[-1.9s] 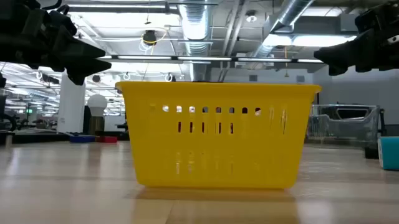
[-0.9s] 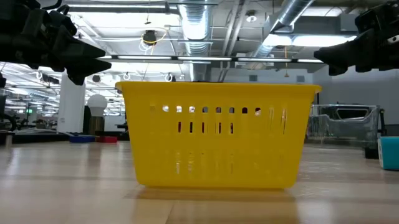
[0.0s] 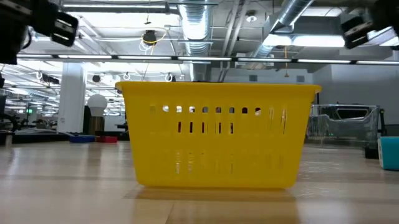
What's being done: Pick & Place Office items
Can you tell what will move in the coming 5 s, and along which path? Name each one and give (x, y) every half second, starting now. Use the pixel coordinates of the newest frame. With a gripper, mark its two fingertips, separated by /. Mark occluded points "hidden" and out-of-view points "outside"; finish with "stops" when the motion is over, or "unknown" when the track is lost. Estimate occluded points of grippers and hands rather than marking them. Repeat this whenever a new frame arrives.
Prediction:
black eraser with grey felt: (382, 153) (382, 153) (382, 153) (382, 153) (382, 153) (382, 153) (382, 153) (382, 153) (379, 153) (348, 114) (298, 83)
robot's right gripper: outside outside outside outside (331, 5)/(329, 11) (368, 94)/(367, 89) (389, 133)/(391, 127) outside/(398, 158) outside/(398, 161) (367, 136)/(366, 139) (284, 14)/(283, 44)

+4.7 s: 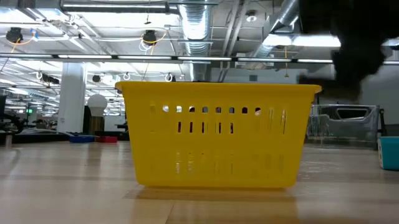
black eraser with grey felt: (329, 88) (278, 80) (227, 73) (204, 77) (206, 105) (208, 113) (210, 156) (210, 165) stops
robot's left gripper: outside outside outside outside outside outside (135, 2)/outside (82, 9)/outside (6, 34)/outside outside outside
robot's right gripper: (333, 85)/(333, 95) (245, 20)/(245, 51) (210, 70)/(212, 81) (214, 88)/(215, 95) (215, 104)/(216, 109) (218, 114)/(218, 118) (210, 96)/(212, 101) outside outside outside outside

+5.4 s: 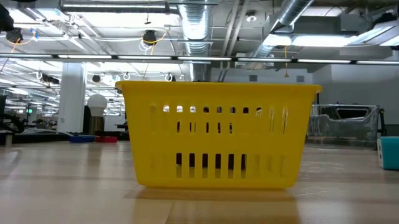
red rectangular box: hidden hidden hidden hidden (105, 35) (179, 16) (221, 48) (219, 65) (217, 81) (215, 98) (216, 124)
robot's left gripper: outside outside outside outside (129, 47)/(102, 26) (189, 26)/(179, 13) (229, 60)/(224, 50) (223, 77)/(217, 67) (224, 99)/(217, 89) (222, 107)/(216, 98) (223, 108)/(216, 97)

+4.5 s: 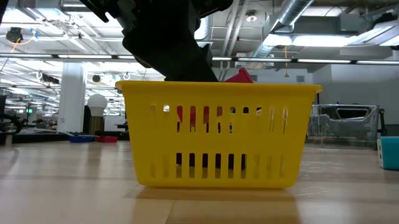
red rectangular box: (215, 98) (216, 124) (217, 150) (218, 166) stops
robot's left gripper: (222, 107)/(216, 98) (223, 108)/(216, 97) (201, 49)/(193, 37) (98, 82)/(100, 74) (151, 82)/(157, 78) (104, 101)/(109, 101) (109, 113)/(113, 119) (110, 117)/(115, 122) (113, 117)/(119, 122) (116, 116)/(118, 122) (121, 120)/(126, 124)

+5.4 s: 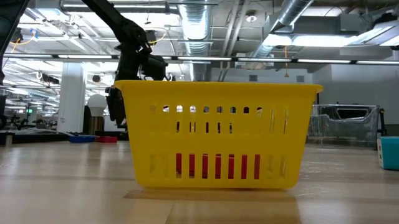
robot's left gripper: (112, 120)/(117, 124) (115, 124)/(119, 128) (114, 123)/(118, 127) (112, 123)/(118, 128) (108, 127)/(113, 132) (109, 128)/(115, 132) (108, 131)/(114, 135) (110, 132)/(117, 136) stops

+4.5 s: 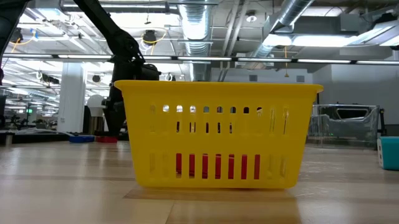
black rectangular block: (113, 136) (117, 137) (122, 139) (127, 140) (127, 140) (127, 140) (126, 140) (128, 130) (149, 83) (181, 60) (198, 55)
robot's left gripper: (111, 132)/(115, 135) (113, 132)/(115, 134) (124, 121)/(125, 122) (122, 121)/(120, 123) (126, 121)/(111, 125) (125, 136)/(107, 140) (129, 141)/(113, 144) (124, 143)/(116, 144) (157, 108)/(150, 107) (187, 62)/(178, 56) (205, 58)/(191, 48)

